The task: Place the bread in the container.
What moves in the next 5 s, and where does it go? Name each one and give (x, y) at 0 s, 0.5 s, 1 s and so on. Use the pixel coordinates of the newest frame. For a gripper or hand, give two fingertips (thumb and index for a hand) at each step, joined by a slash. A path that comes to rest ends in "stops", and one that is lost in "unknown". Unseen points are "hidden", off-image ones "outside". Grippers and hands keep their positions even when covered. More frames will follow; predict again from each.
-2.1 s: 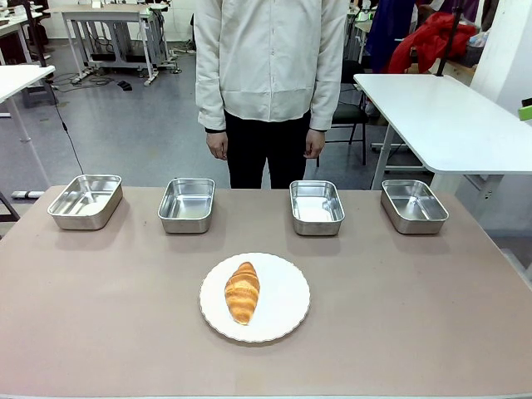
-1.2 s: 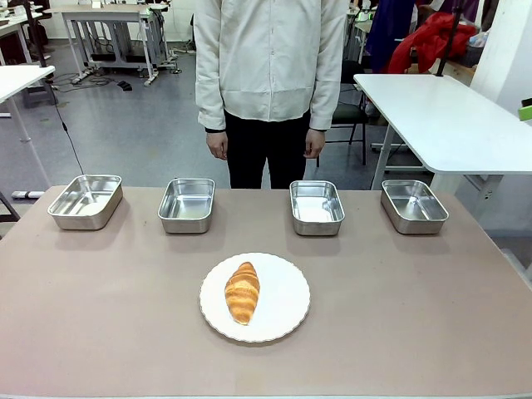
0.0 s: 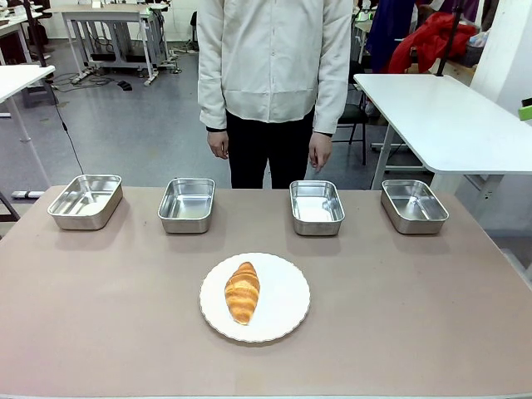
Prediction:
human hand on the left: (226, 154)/(226, 159) (231, 152)/(231, 157) (242, 154)/(241, 158) (232, 155)/(231, 159) (222, 156)/(222, 161) stops
human hand on the right: (313, 164)/(318, 172) (307, 165)/(314, 174) (305, 165)/(311, 180) stops
robot's right gripper: (524, 106)/(520, 113) (524, 106)/(520, 113) (524, 106)/(520, 113) (524, 106)/(520, 113) (523, 106)/(519, 113) (462, 95)/(453, 102) (384, 134)/(357, 141) (331, 197)/(293, 205) (331, 195)/(294, 203) (309, 206)/(270, 218) (282, 250)/(239, 257)

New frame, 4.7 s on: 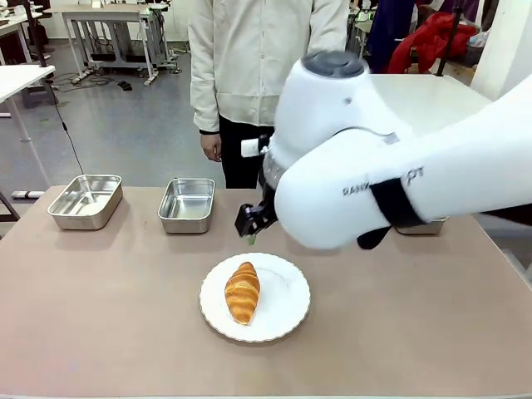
golden croissant: (242, 293) (242, 293) (242, 293) (242, 293) (241, 293) (240, 293) (240, 290) (255, 225) (292, 164) (318, 175) (325, 197)
robot's right gripper: (294, 226)/(253, 237) (277, 261)/(234, 266) (269, 280)/(225, 282) (265, 291)/(222, 291) (261, 301)/(225, 301) (248, 301)/(234, 301) (248, 299)/(231, 300) (255, 238)/(241, 238) (294, 171)/(281, 171) (322, 180)/(310, 180) (331, 202)/(314, 202)

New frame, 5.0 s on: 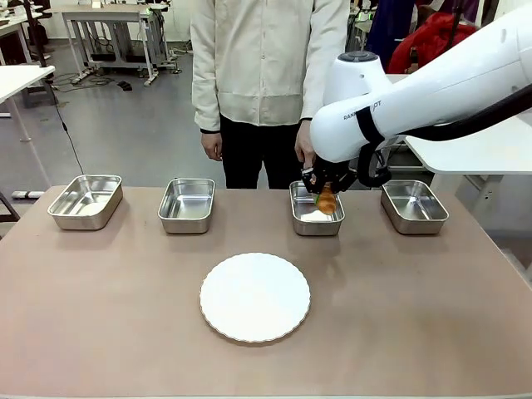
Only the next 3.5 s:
golden croissant: (325, 197) (319, 201) (314, 205) (315, 208) stops
human hand on the right: (301, 161)/(310, 180) (301, 162)/(310, 180) (301, 164)/(310, 180) (300, 164)/(310, 180) (301, 161)/(309, 175) (305, 156)/(307, 163) stops
robot's right gripper: (331, 202)/(314, 202) (337, 199)/(306, 199) (335, 183)/(301, 182) (336, 186)/(302, 185) (336, 186)/(302, 185) (344, 167)/(308, 167) (366, 180)/(325, 182) (369, 193)/(328, 195)

